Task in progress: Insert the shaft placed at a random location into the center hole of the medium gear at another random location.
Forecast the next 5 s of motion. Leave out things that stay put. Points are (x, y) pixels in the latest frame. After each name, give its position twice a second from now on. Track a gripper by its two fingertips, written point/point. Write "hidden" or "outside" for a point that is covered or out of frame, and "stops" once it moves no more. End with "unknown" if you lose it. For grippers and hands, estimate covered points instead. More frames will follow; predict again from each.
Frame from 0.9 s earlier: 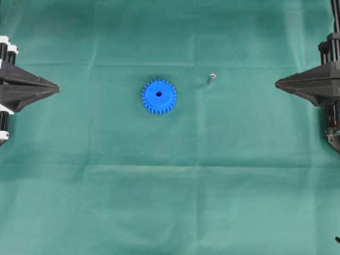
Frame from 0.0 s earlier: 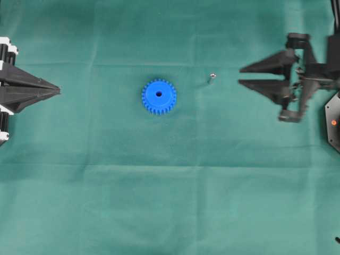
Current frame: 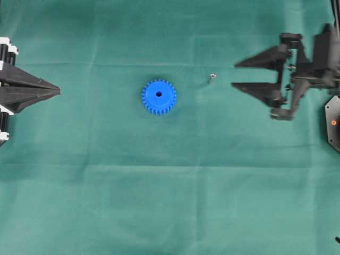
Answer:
small metal shaft: (211, 79) (211, 79) (211, 79) (211, 78) (208, 75) (203, 71) (180, 76) (157, 87) (158, 90) (155, 91) (155, 90)
robot's right gripper: (229, 87)/(232, 61) (207, 90)/(214, 61) (206, 89)/(213, 63) (209, 78)/(210, 74) (210, 68)/(211, 63) (211, 65)/(212, 61) (173, 76)/(174, 72) (152, 86)/(153, 81) (153, 90)/(154, 85) stops

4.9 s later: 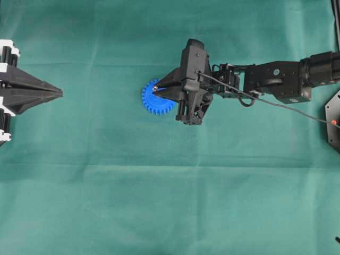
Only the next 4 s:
robot's right gripper: (151, 90)/(151, 86) (152, 88)/(153, 83) (152, 85)/(153, 81) (152, 85)/(153, 81) (151, 80)/(152, 75) (151, 89)/(152, 84) (153, 89)/(153, 85) (154, 92)/(155, 88) (154, 92)/(155, 88)

